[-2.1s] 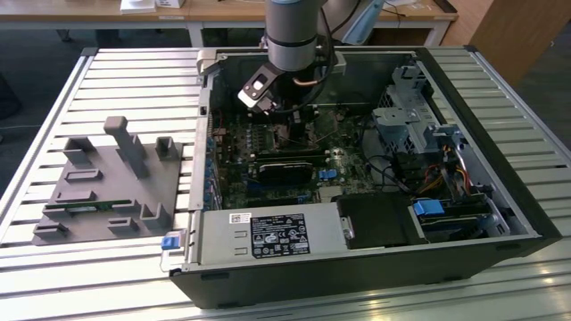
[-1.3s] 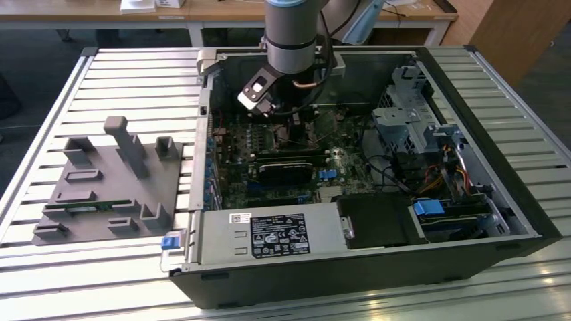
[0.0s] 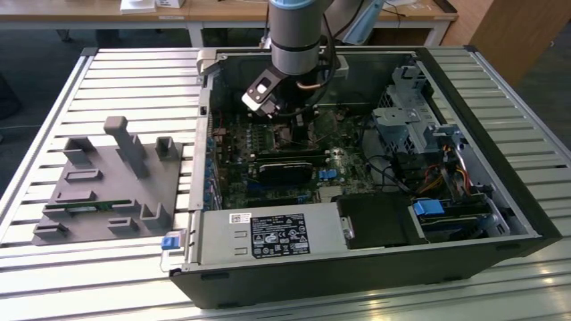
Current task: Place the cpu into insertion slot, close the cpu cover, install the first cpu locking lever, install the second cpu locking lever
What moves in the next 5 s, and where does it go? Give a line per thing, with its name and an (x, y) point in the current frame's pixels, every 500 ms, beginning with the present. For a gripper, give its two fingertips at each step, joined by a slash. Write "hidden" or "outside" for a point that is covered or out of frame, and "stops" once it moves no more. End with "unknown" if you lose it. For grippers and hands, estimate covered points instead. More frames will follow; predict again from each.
gripper: (295, 149)/(292, 134) (296, 150)/(293, 134) (296, 150)/(293, 135) (296, 150)/(293, 135) (296, 150)/(293, 134) (296, 151)/(293, 133) (296, 150)/(293, 132) (297, 147)/(293, 130) (296, 144)/(293, 132) (295, 139)/(294, 135) (295, 137)/(295, 137)

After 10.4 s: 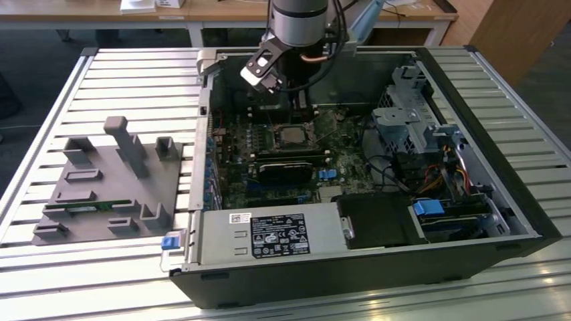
gripper: (296, 127)/(296, 127) (299, 126)/(299, 125) (306, 125)/(306, 125) (311, 122)/(311, 122) (318, 121)/(318, 121) (321, 122)/(321, 121) (324, 121)/(324, 121) (327, 121)/(327, 121) (332, 121)/(332, 121) (337, 121)/(336, 121) (339, 120)/(339, 120)

